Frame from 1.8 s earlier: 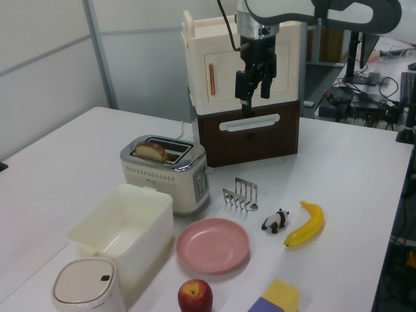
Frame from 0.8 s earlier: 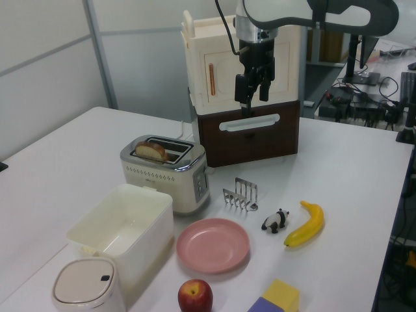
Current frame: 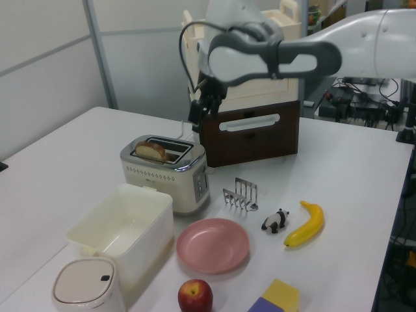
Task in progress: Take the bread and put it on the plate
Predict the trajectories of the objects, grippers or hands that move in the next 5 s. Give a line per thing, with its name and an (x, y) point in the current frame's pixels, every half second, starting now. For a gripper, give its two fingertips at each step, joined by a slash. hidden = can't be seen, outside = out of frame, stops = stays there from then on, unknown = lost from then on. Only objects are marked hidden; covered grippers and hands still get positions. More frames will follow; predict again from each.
slice of bread: (153, 163) (153, 163) (153, 163) (153, 163) (153, 163) (153, 163) (153, 162) (155, 160) (154, 156) (150, 131) (150, 104)
gripper: (213, 115)/(197, 130) (198, 116)/(182, 134) (183, 129)/(168, 147) (177, 130)/(163, 149) (172, 132)/(158, 152) (174, 132)/(160, 152) (168, 137)/(157, 156) (162, 146)/(161, 149) (162, 145)/(161, 147) (157, 117)/(156, 119) (154, 85)/(153, 86)

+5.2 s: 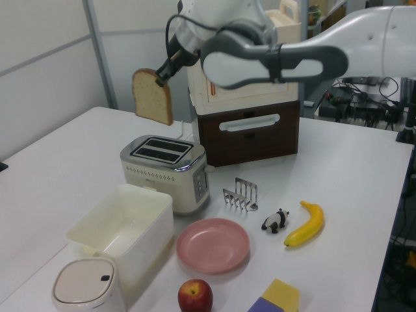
slice of bread: (152, 96) (188, 122) (198, 166) (210, 194) (218, 200) (223, 201) (224, 209) (218, 225) (211, 250) stops
gripper: (162, 81)/(160, 83) (191, 101)/(189, 103) (197, 146)/(196, 148) (206, 173)/(206, 175) (212, 180)/(211, 182) (217, 178)/(216, 181) (219, 174)/(217, 188) (220, 166)/(214, 191) (220, 165)/(214, 190) (225, 135)/(211, 156) (249, 92)/(227, 103)

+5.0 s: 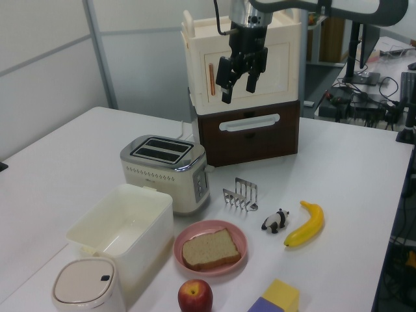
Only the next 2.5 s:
gripper: (250, 92)/(227, 102) (239, 106)/(215, 115) (234, 118)/(211, 128) (235, 119)/(212, 129) (232, 123)/(209, 135) (234, 124)/(211, 135)

